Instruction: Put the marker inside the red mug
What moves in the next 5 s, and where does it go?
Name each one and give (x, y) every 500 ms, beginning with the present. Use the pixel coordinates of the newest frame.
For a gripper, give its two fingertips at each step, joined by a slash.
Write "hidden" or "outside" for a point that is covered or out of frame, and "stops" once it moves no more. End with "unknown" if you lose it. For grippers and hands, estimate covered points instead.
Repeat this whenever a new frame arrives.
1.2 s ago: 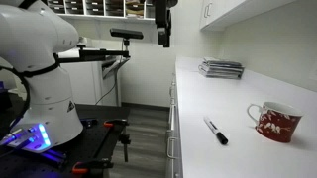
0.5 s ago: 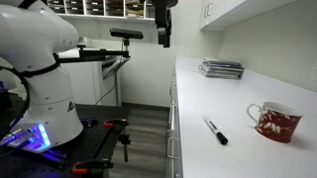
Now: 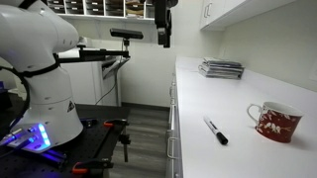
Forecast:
white marker with black cap: (216, 131) (216, 131) (216, 131) (216, 131) (216, 131) (216, 131) (217, 131) (219, 129) (229, 117) (248, 90) (268, 66)
gripper: (164, 45)/(167, 48) (168, 58)/(181, 58) (175, 76)/(197, 73) (180, 92)/(203, 88) (187, 106)/(208, 103) (204, 119)/(226, 116) (209, 132)/(225, 131) (215, 134)/(220, 134) (227, 121)/(232, 121) (246, 93)/(251, 92) (268, 61)/(273, 61)

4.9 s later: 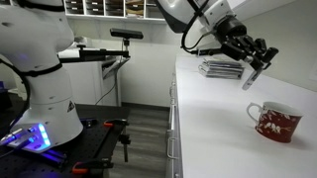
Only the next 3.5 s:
white marker with black cap: (261, 69) (288, 57) (292, 66) (294, 76) (295, 87) (281, 108) (287, 116) (282, 114)
gripper: (260, 69)/(266, 68) (290, 52)/(295, 52) (307, 67)/(310, 67) (312, 70)/(314, 71) (299, 82)/(301, 83) (280, 91)/(286, 93) (272, 86)/(285, 90) (245, 78)/(257, 82)

